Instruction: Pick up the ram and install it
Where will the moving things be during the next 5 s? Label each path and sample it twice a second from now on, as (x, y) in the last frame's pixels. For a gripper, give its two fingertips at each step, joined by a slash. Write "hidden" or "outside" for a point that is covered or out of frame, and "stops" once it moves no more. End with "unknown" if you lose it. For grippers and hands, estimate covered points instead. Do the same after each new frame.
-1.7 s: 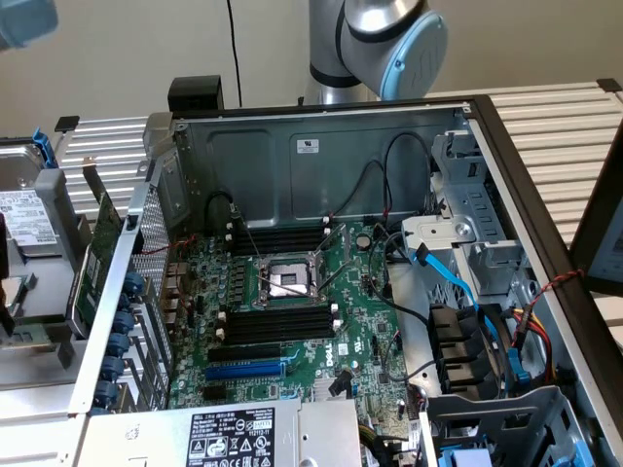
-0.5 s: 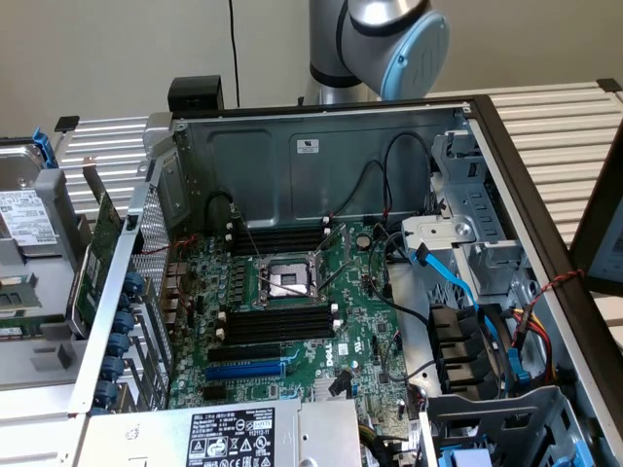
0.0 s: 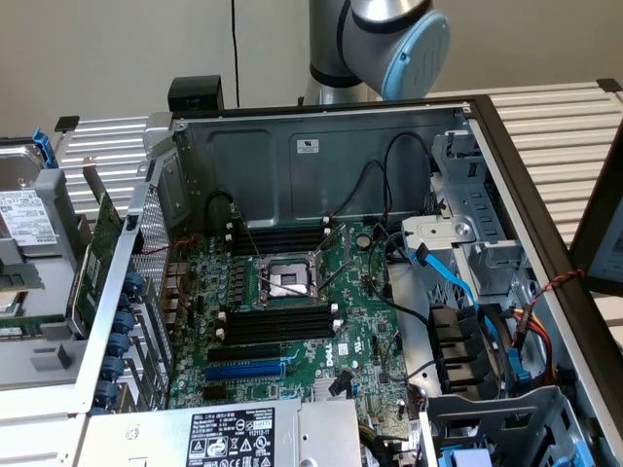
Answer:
green RAM module: (4, 277) (4, 256) (4, 235) (5, 216) (20, 205) (35, 195) (50, 184) (68, 176) (89, 171) (111, 166) (134, 163)
black two-finger gripper: outside (2, 246)/(5, 241) (6, 234)/(9, 230) (13, 215)/(16, 210) (30, 204)/(33, 199) (48, 193)/(51, 188) (65, 182)/(68, 177) (84, 173)/(87, 168) (106, 167)/(108, 162) (128, 162)/(130, 157) (152, 160)/(154, 155)

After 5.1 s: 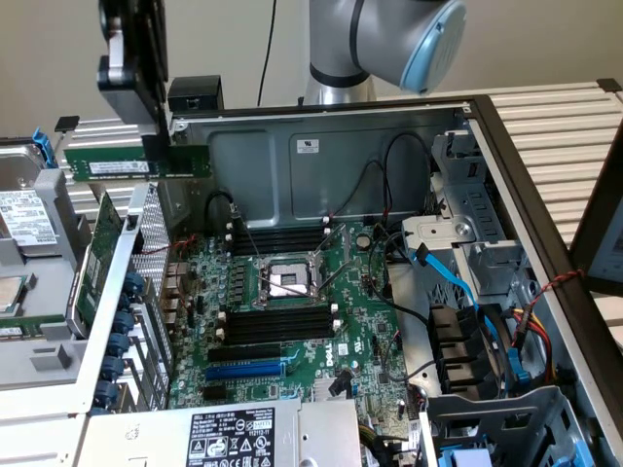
green RAM module: (138, 162) (160, 161) (183, 160) (205, 161) (227, 162) (230, 164) (234, 165) (238, 166) (239, 167) (240, 172) (243, 181)
black two-finger gripper: (157, 160)/(159, 155) (179, 158)/(181, 153) (203, 158)/(204, 153) (225, 159)/(226, 154) (247, 161)/(248, 156) (251, 162)/(252, 157) (255, 163)/(255, 158) (258, 164)/(258, 159) (259, 166)/(259, 161) (261, 170)/(261, 165) (262, 179)/(262, 174)

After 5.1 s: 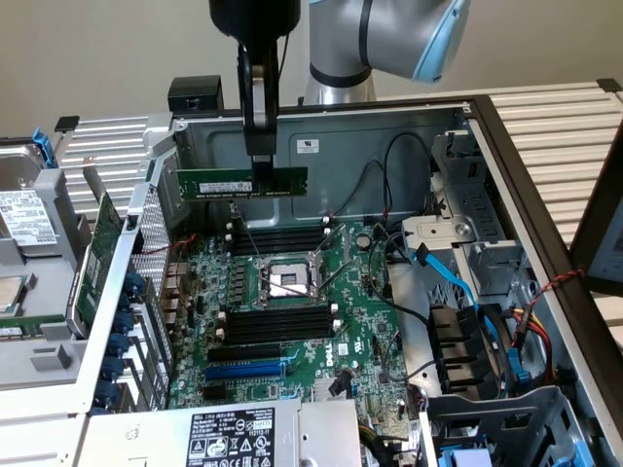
green RAM module: (243, 183) (251, 191) (259, 198) (262, 205) (265, 211) (266, 218) (268, 223) (269, 229) (270, 235) (272, 241) (272, 247)
black two-finger gripper: (263, 181)/(263, 176) (271, 189)/(271, 184) (279, 197)/(279, 192) (282, 201)/(282, 197) (284, 207)/(284, 202) (286, 215)/(286, 210) (287, 221)/(287, 216) (288, 226)/(288, 221) (289, 232)/(289, 227) (290, 238)/(290, 233) (290, 244)/(290, 240)

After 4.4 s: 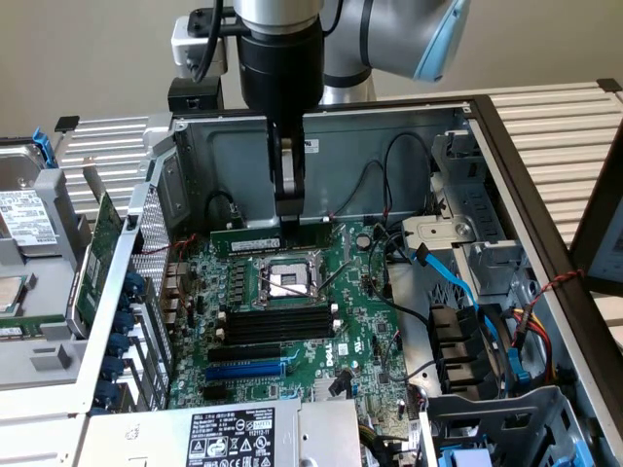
green RAM module: (272, 239) (272, 246) (273, 253) (273, 259) (275, 267) (275, 273) (275, 277) (276, 281) (276, 284) (276, 287) (277, 291)
black two-finger gripper: (290, 236)/(290, 232) (290, 243)/(290, 238) (291, 250)/(291, 245) (291, 256)/(291, 252) (291, 264)/(291, 259) (292, 270)/(292, 265) (292, 274)/(292, 269) (292, 278)/(292, 273) (292, 281)/(292, 276) (293, 284)/(293, 279) (293, 288)/(293, 283)

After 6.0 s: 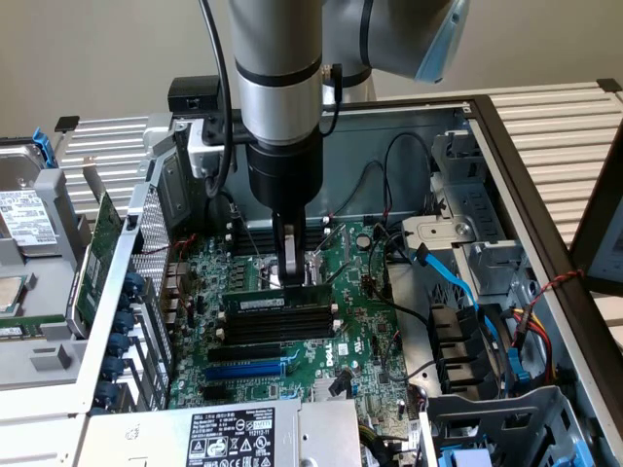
green RAM module: (277, 300) (277, 302) (277, 304) (277, 306) (277, 308) (277, 309) (277, 311) stops
black two-finger gripper: (293, 297)/(293, 292) (293, 299)/(293, 294) (293, 301)/(293, 296) (293, 303)/(293, 298) (293, 305)/(293, 300) (293, 306)/(293, 302) (293, 308)/(293, 303) stops

